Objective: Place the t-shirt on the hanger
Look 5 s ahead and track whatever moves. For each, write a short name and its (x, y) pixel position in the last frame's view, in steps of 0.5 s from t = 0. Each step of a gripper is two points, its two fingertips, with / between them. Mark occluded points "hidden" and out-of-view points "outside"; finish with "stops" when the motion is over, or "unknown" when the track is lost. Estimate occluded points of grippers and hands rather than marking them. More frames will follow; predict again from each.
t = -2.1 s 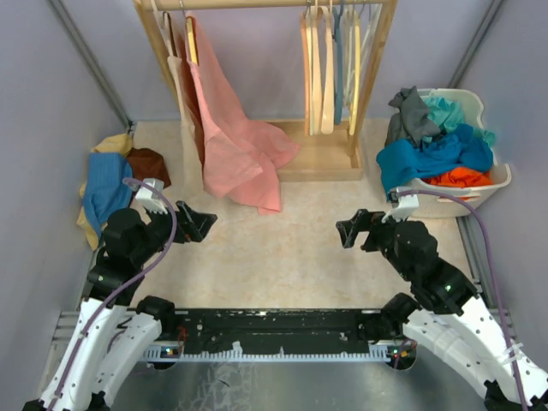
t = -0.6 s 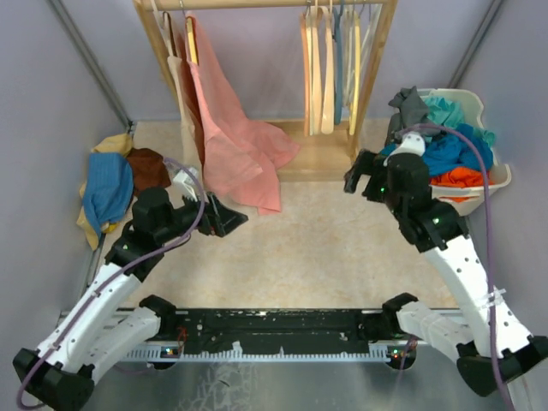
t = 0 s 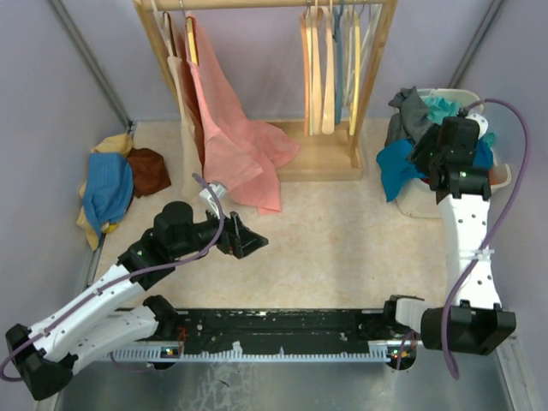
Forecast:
blue t-shirt: (432, 158) (432, 158) (430, 159) (425, 160) (421, 167) (399, 185) (379, 213) (355, 235) (327, 254) stops
robot's left gripper: (250, 229)/(268, 240) (248, 229)/(266, 239) (247, 228)/(266, 238) (246, 227)/(266, 237) (242, 224)/(263, 233) (232, 220)/(254, 230) (227, 221)/(250, 230) (218, 217)/(242, 226) (212, 218)/(238, 226) (247, 234)/(270, 245) (287, 250)/(311, 271)
robot's right gripper: (414, 154)/(428, 163) (438, 161)/(451, 172) (436, 170)/(440, 173) (442, 155)/(442, 155) (459, 111)/(459, 111) (427, 123)/(427, 123) (349, 205)/(349, 205) (285, 255)/(285, 255) (273, 259)/(294, 256) (344, 242)/(358, 247) (350, 252)/(358, 256)

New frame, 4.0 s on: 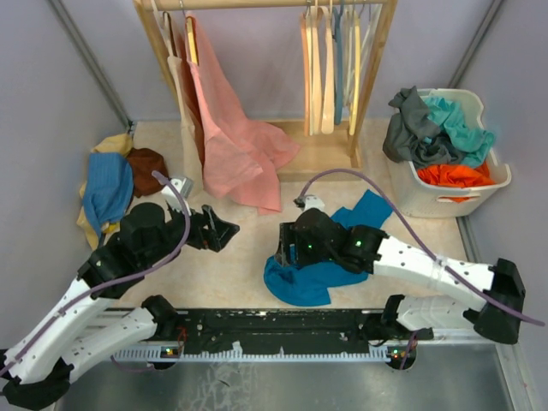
robot's left gripper: (213, 218)/(239, 226) (250, 236)/(273, 248) (288, 251)/(313, 272) (302, 258)/(326, 278) (313, 266)/(334, 288) (323, 278)/(334, 292) (319, 277)/(319, 277) (285, 244)/(285, 244) (247, 195)/(247, 195) (219, 123)/(219, 123) (213, 120)/(213, 120)
robot's right gripper: (277, 256)/(298, 253) (346, 244)/(360, 249) (352, 252)/(358, 254) (359, 234)/(359, 234) (361, 221)/(361, 221) (360, 223)/(360, 223) (361, 221)/(361, 221) (364, 206)/(364, 206) (379, 168)/(379, 168) (389, 107)/(389, 107) (390, 108)/(390, 108)

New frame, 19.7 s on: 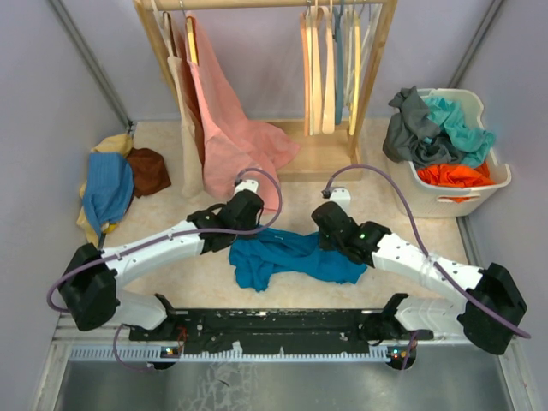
orange hanger: (306, 70) (306, 70) (306, 70) (303, 69) (299, 68) (296, 67) (293, 65) (290, 63) (287, 62) (285, 60) (282, 59)
robot's left gripper: (247, 225)/(253, 226) (254, 199)/(268, 202) (280, 129)/(303, 134) (283, 101)/(309, 104) (276, 101)/(302, 103) (264, 101)/(291, 103) (261, 101)/(287, 103) (255, 100)/(281, 101) (248, 105)/(275, 106) (240, 108)/(267, 109) (234, 109)/(261, 110)

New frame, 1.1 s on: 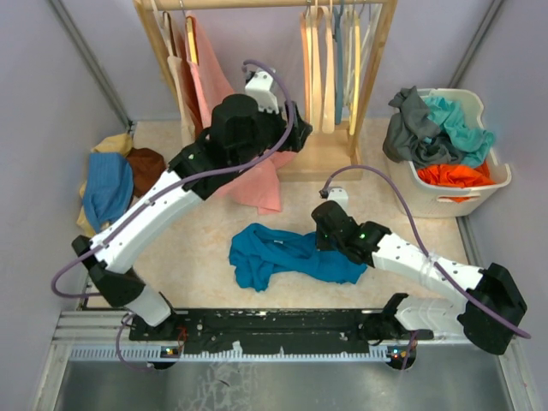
orange hanger: (306, 70) (302, 69) (299, 68) (295, 67) (293, 65) (290, 63) (287, 61) stops
robot's left gripper: (285, 121)/(310, 126) (281, 100)/(307, 103) (274, 102)/(300, 104) (264, 101)/(290, 102) (260, 101)/(287, 103) (253, 100)/(280, 102) (246, 106)/(273, 108) (238, 107)/(265, 109) (234, 109)/(261, 110) (247, 104)/(273, 107) (261, 98)/(270, 100)

